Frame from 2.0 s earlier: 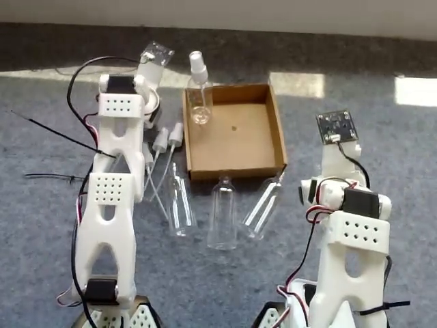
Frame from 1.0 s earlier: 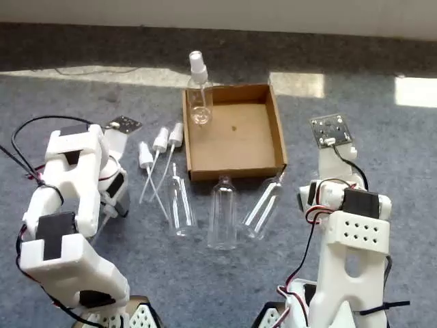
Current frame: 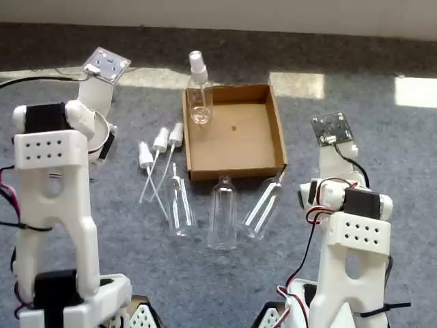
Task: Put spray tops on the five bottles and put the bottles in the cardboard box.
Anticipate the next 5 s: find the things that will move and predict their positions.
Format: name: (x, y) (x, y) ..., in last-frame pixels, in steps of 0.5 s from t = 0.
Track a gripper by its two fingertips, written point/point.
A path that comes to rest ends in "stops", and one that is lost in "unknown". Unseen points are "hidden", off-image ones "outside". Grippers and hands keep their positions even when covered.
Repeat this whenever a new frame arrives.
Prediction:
white spray top with tube: hidden hidden (154, 98) (188, 93) (208, 95) (219, 107) (228, 123) (239, 148) (238, 160) (237, 169) (237, 168)
clear plastic bottle: hidden hidden (249, 179) (243, 187) (243, 187) (243, 187) (243, 187) (243, 187) (243, 187) (243, 189) (242, 191)
left gripper: (76, 152)/(93, 157) (106, 111)/(133, 118) (137, 75)/(174, 82) (168, 72)/(209, 79) (192, 76)/(229, 83) (206, 88)/(240, 96) (216, 105)/(249, 114) (232, 131)/(258, 143) (232, 128)/(261, 146) (216, 117)/(245, 132) (205, 118)/(234, 132)
right gripper: (307, 197)/(334, 197) (264, 183)/(291, 174) (226, 171)/(252, 156) (219, 176)/(246, 161) (219, 175)/(247, 162) (219, 175)/(247, 162) (219, 175)/(247, 162) (219, 175)/(247, 162) (219, 175)/(247, 162) (219, 177)/(247, 163) (218, 179)/(246, 165)

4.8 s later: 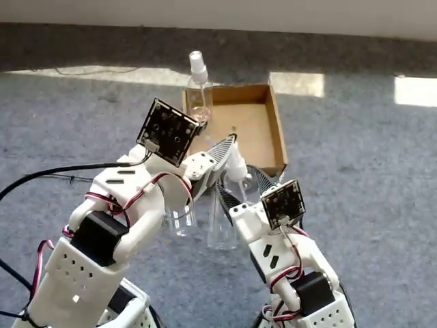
white spray top with tube: (237, 169) (237, 165) (227, 120) (217, 75) (211, 88) (205, 101) (199, 98) (199, 98) (201, 95) (202, 92) (202, 92)
clear plastic bottle: (242, 191) (242, 189) (230, 147) (218, 104) (211, 115) (204, 126) (200, 122) (200, 123) (202, 121) stops
left gripper: (206, 122)/(235, 135) (201, 108)/(233, 125) (159, 141)/(180, 149) (116, 174)/(127, 173) (118, 175)/(130, 174) stops
right gripper: (218, 180)/(246, 165) (218, 177)/(247, 163) (209, 134)/(237, 121) (199, 90)/(227, 78) (194, 101)/(221, 91) (188, 111)/(214, 104) (182, 108)/(206, 100) (182, 109)/(206, 101) (183, 105)/(208, 96) (184, 100)/(210, 91) (184, 100)/(210, 91)

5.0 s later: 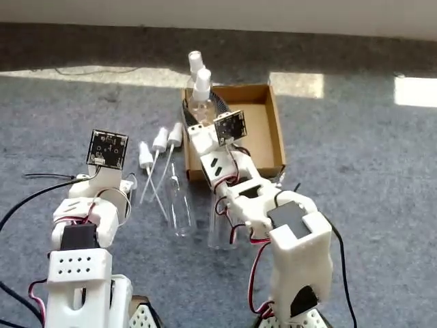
white spray top with tube: (202, 92) (202, 93) (204, 93) (207, 98) (207, 99) stops
right gripper: (184, 100)/(210, 91) (184, 102)/(210, 93) (185, 101)/(214, 92) (187, 100)/(218, 90) (187, 97)/(219, 88) (187, 87)/(219, 78) (188, 67)/(224, 55) (214, 115)/(252, 100) (265, 163)/(304, 160) (262, 191)/(298, 188) (258, 194)/(291, 195)

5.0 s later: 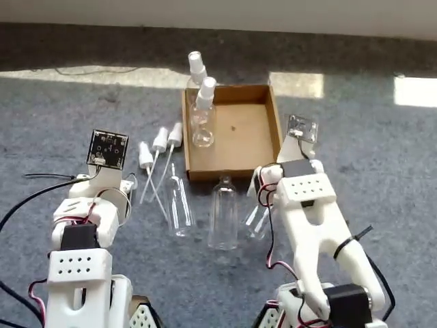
clear plastic bottle: (265, 208) (287, 221) (332, 225) (336, 217) (344, 214) (347, 212) (347, 211) (353, 206) (361, 191) (364, 178) (364, 175)
right gripper: (257, 193)/(290, 194) (277, 200)/(307, 204) (327, 198)/(356, 205) (326, 191)/(358, 192) (330, 185)/(361, 191) (330, 189)/(360, 196) (328, 194)/(359, 200) (337, 188)/(368, 195) (347, 178)/(377, 186) (351, 160)/(382, 167) (348, 160)/(380, 166)

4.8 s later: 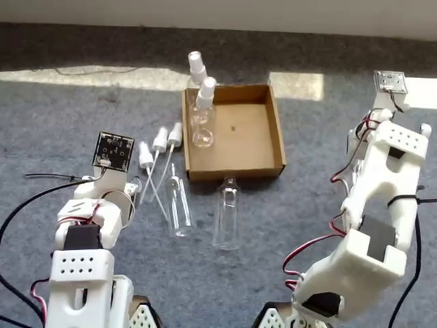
clear plastic bottle: (364, 176) (365, 175) (365, 174) (365, 174) (364, 174) (363, 175) (360, 182) (356, 195) hidden hidden hidden
white spray top with tube: (151, 171) (151, 171) (151, 171) (151, 171) (151, 171) (151, 171) (151, 171) (151, 171) (151, 171) (139, 176) (123, 164)
left gripper: (126, 178)/(137, 178) (126, 178)/(137, 178) (126, 178)/(137, 178) (126, 178)/(137, 178) (126, 178)/(137, 178) (126, 178)/(137, 178) (118, 176)/(131, 176) (104, 172)/(120, 173) (122, 155)/(141, 153) (127, 155)/(144, 153) (112, 137)/(129, 136)
right gripper: (350, 158)/(382, 165) (345, 164)/(378, 168) (340, 170)/(374, 172) (339, 176)/(373, 173) (337, 184)/(372, 177) (335, 188)/(369, 178) (335, 187)/(367, 180) (337, 184)/(367, 184) (328, 200)/(358, 200) (324, 206)/(354, 206) (303, 184)/(334, 182)

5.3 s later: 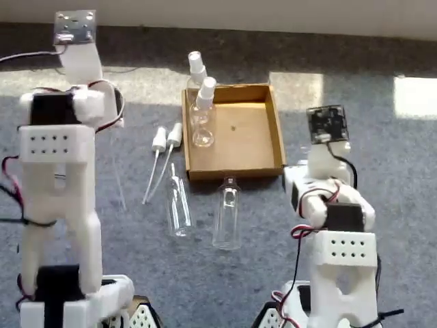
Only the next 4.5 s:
clear plastic bottle: (312, 179) (263, 185) (224, 191) (225, 193) (228, 191) (229, 190) (229, 190) (229, 191) (233, 187) (246, 171)
white spray top with tube: (113, 154) (135, 123) (165, 100) (227, 106) (224, 123) (224, 141) (226, 160) (227, 171) (231, 167) (238, 146)
left gripper: (100, 124)/(119, 123) (122, 93)/(148, 94) (154, 69)/(185, 72) (227, 71)/(251, 79) (219, 95)/(242, 102) (215, 106)/(238, 114) (213, 109)/(238, 119) (210, 114)/(237, 126) (189, 121)/(216, 132) (99, 128)/(126, 126)
right gripper: (287, 167)/(319, 164) (239, 177)/(269, 166) (202, 184)/(229, 166) (203, 188)/(230, 165) (206, 186)/(233, 165) (207, 184)/(235, 165) (206, 182)/(236, 164) (206, 181)/(237, 164) (211, 177)/(240, 159) (224, 158)/(251, 141)

